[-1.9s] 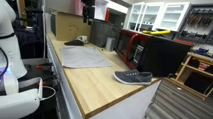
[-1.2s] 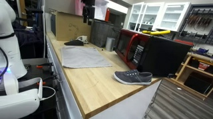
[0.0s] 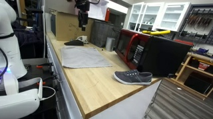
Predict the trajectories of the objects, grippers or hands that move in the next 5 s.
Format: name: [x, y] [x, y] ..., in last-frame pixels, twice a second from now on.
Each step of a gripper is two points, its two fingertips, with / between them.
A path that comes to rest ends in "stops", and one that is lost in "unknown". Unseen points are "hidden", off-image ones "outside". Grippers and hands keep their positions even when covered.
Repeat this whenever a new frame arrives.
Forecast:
gripper: [84, 31]/[81, 28] [76, 44]/[75, 39] [76, 50]/[76, 45] [76, 56]/[77, 50] [74, 64]/[76, 58] [73, 66]/[76, 61] [73, 67]/[76, 62] [74, 68]/[75, 65] [75, 67]/[76, 66] [80, 63]/[80, 62] [84, 52]/[84, 52]

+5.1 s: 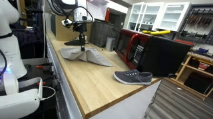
grey towel: [85, 55] [83, 51] [80, 50] [78, 49] [78, 50] [80, 52] stops
gripper: [84, 51]/[84, 50] [82, 41]/[81, 41] [77, 36]/[77, 36] [73, 35]/[73, 35] [70, 36]/[70, 36] [71, 37]/[68, 37] [76, 34]/[71, 33] [81, 41]/[81, 37] [81, 51]/[84, 45] [84, 57]/[88, 52] [86, 62]/[89, 58]

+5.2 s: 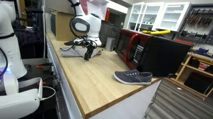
grey towel: [80, 52] [80, 52] [80, 52] [81, 51] [82, 49] [83, 48] [83, 48] [82, 49] [81, 50] stops
gripper: [87, 62]/[89, 59] [88, 59]/[89, 59] [88, 57]/[89, 57] [91, 46]/[91, 46] [90, 40]/[90, 39] [90, 35]/[90, 35] [91, 37]/[91, 36] [93, 38]/[93, 37] [94, 40]/[94, 39] [96, 42]/[96, 40] [99, 41]/[100, 37]

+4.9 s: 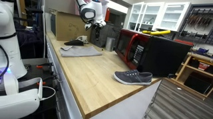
grey towel: [80, 51] [80, 51] [80, 51] [80, 51] [80, 51] [80, 51] [80, 51] [81, 51] [83, 52] [85, 53] [87, 53]
gripper: [98, 41]/[99, 37] [97, 43]/[98, 38] [93, 48]/[92, 43] [93, 50]/[91, 45] [94, 53]/[93, 48] [98, 53]/[96, 49] [101, 55]/[99, 50] [101, 55]/[99, 52] [100, 54]/[100, 54] [105, 55]/[104, 54] [110, 52]/[109, 52]

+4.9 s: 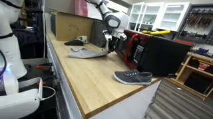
grey towel: [87, 53] [87, 53] [86, 53] [84, 53] [81, 52] [78, 51] [79, 52] [78, 54] stops
gripper: [109, 53]/[109, 53] [106, 50]/[106, 49] [97, 49]/[96, 48] [88, 47]/[87, 47] [79, 47]/[78, 47] [72, 45]/[71, 44] [74, 47]/[73, 47] [76, 49]/[71, 47] [78, 48]/[72, 43] [76, 51]/[72, 47] [72, 50]/[70, 47]

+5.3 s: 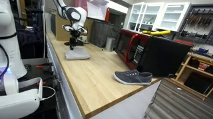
gripper: [72, 50]/[71, 49] [72, 49]/[72, 49] [74, 46]/[74, 45] [73, 46]/[72, 45] [76, 43]/[74, 40] [83, 45]/[81, 42] [87, 51]/[85, 47] [88, 55]/[86, 51] [85, 58]/[84, 54] [85, 58]/[84, 57] [88, 57]/[88, 57]

